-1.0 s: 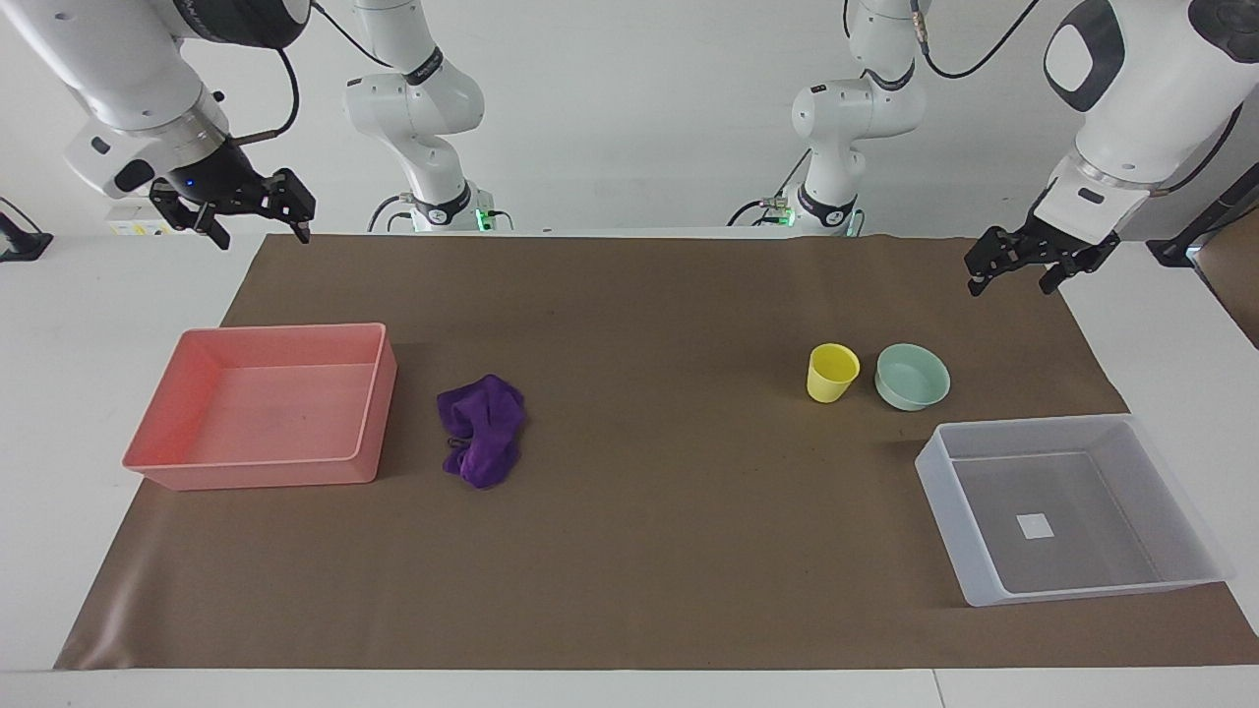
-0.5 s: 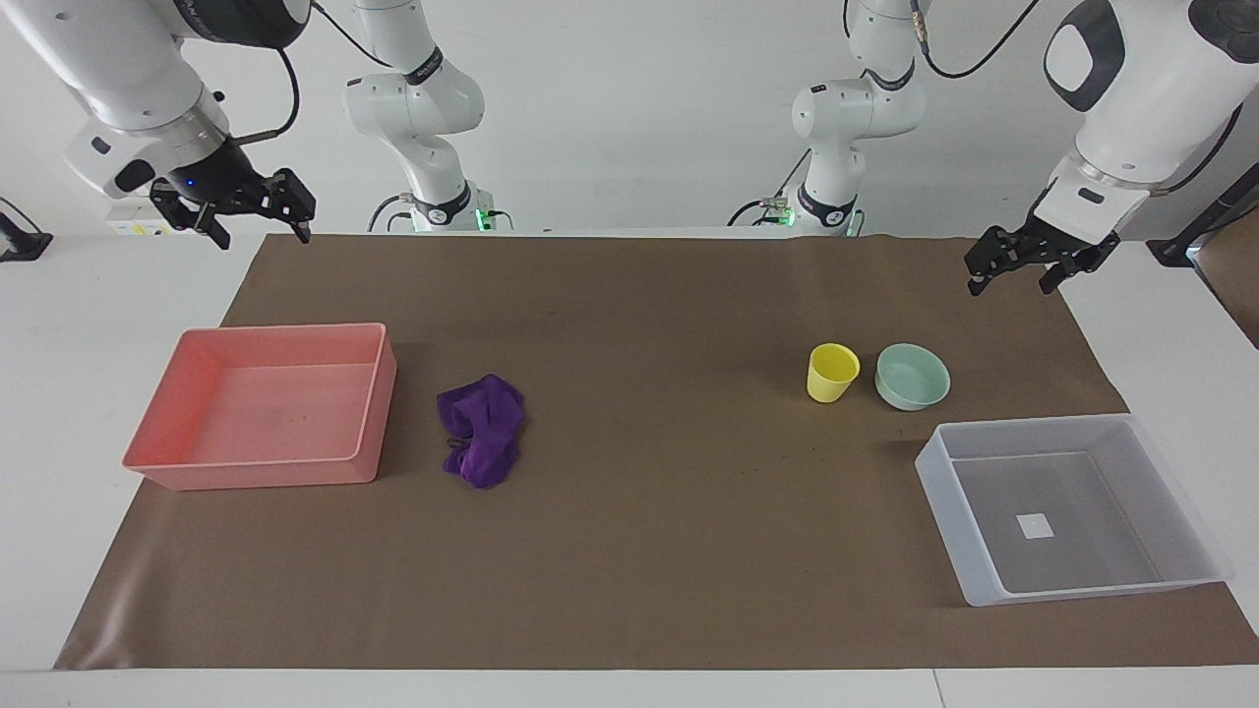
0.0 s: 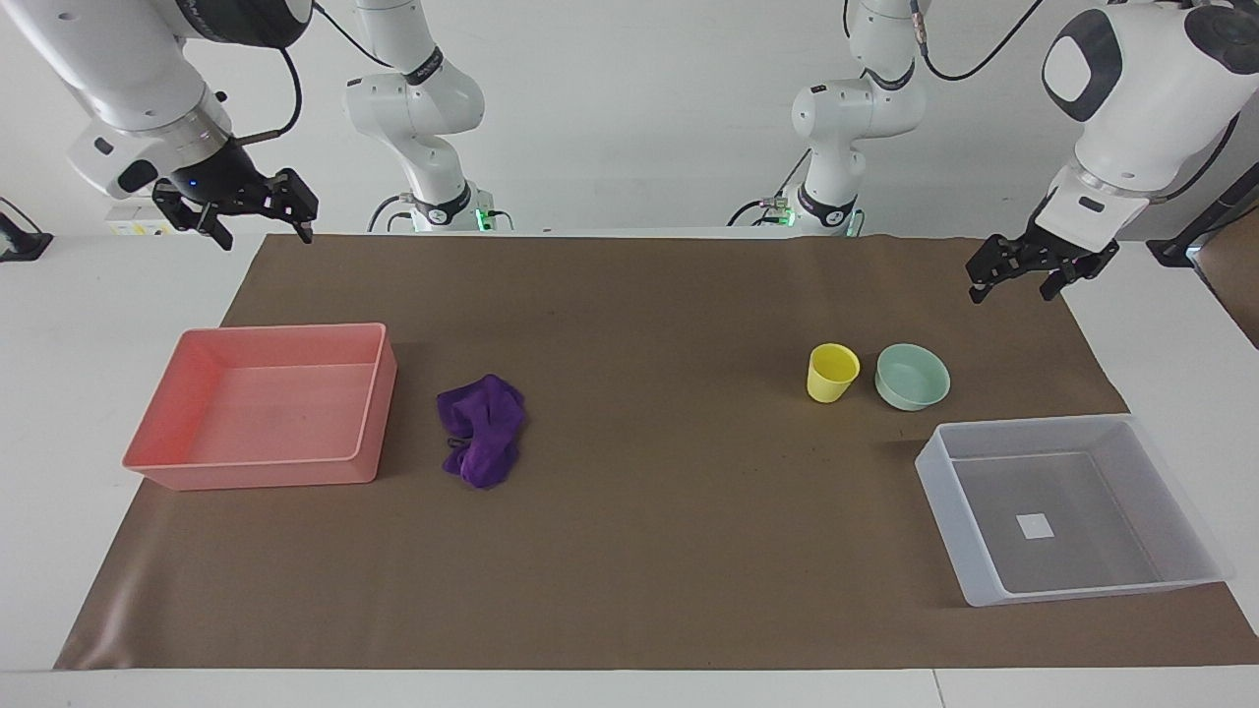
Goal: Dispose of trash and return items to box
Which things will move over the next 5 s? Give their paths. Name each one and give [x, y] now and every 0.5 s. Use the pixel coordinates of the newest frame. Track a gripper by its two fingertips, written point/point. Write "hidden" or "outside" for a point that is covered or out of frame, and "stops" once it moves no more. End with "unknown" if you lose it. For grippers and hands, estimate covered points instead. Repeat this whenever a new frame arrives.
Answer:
purple cloth: [482, 429] [482, 429] [482, 429] [482, 430] [481, 432] [454, 409] [384, 348] [270, 319] [281, 370] [305, 409] [305, 409]
pale green bowl: [913, 376] [913, 376] [912, 378] [924, 382] [994, 397] [1034, 475] [1016, 516] stops
robot's left gripper: [980, 299]/[1045, 296] [934, 360]/[986, 353] [927, 387]/[951, 382] [947, 379]/[950, 378] [1022, 376]/[1023, 375] [1059, 487]/[1060, 486] [1046, 512]/[1064, 504] [997, 391]/[1046, 375] [849, 350]/[895, 338] [839, 366]/[869, 357] [869, 372]/[870, 371]
robot's right gripper: [231, 242]/[305, 237] [284, 301]/[356, 289] [323, 343]/[391, 329] [429, 435]/[488, 420] [459, 458]/[495, 448] [463, 433]/[469, 432] [371, 355]/[378, 354] [254, 321]/[261, 320] [264, 375]/[270, 374] [264, 392]/[298, 386] [293, 380]/[357, 370]

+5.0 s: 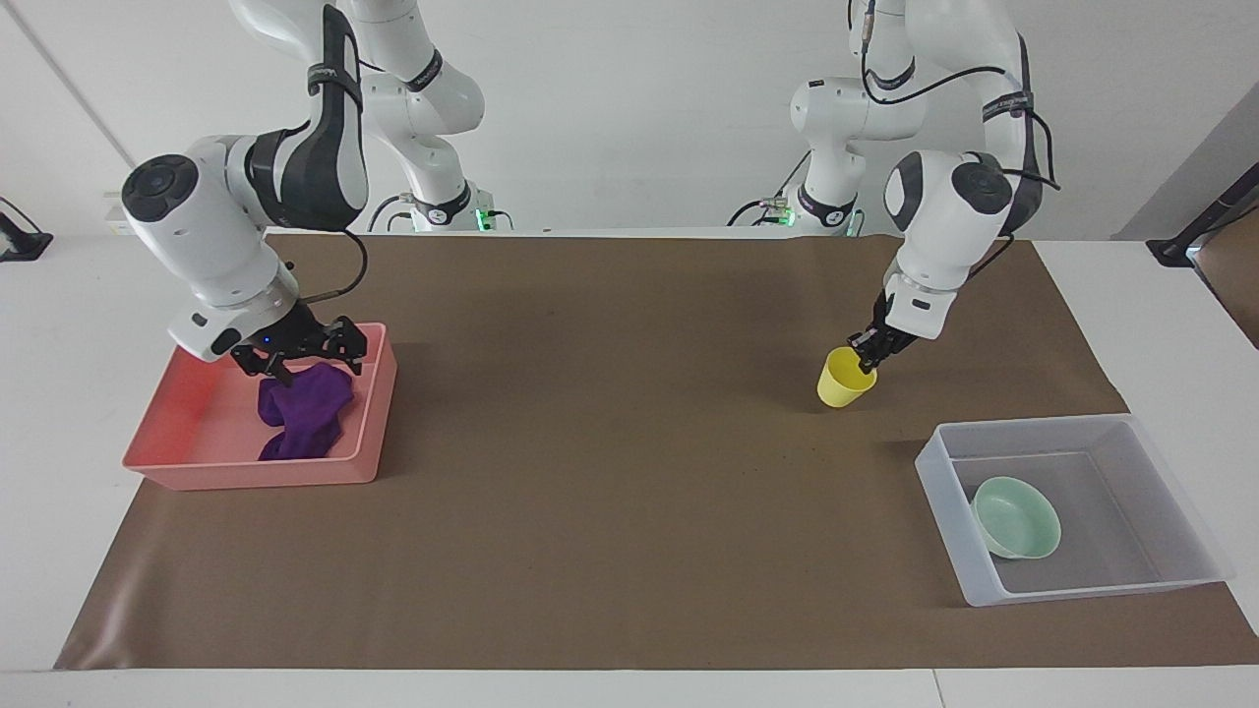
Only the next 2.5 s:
yellow cup: [846, 378] [974, 421] [1044, 477] [1030, 500] stops
robot's left gripper: [867, 372]/[868, 371] [1020, 406]/[1021, 405] [1053, 474]/[1053, 474] [1046, 490]/[1057, 482] [964, 380]/[1016, 364] [962, 275]/[1025, 271]
robot's right gripper: [291, 381]/[355, 370] [304, 319]/[371, 311] [286, 242]/[355, 233] [282, 244]/[353, 232] stops

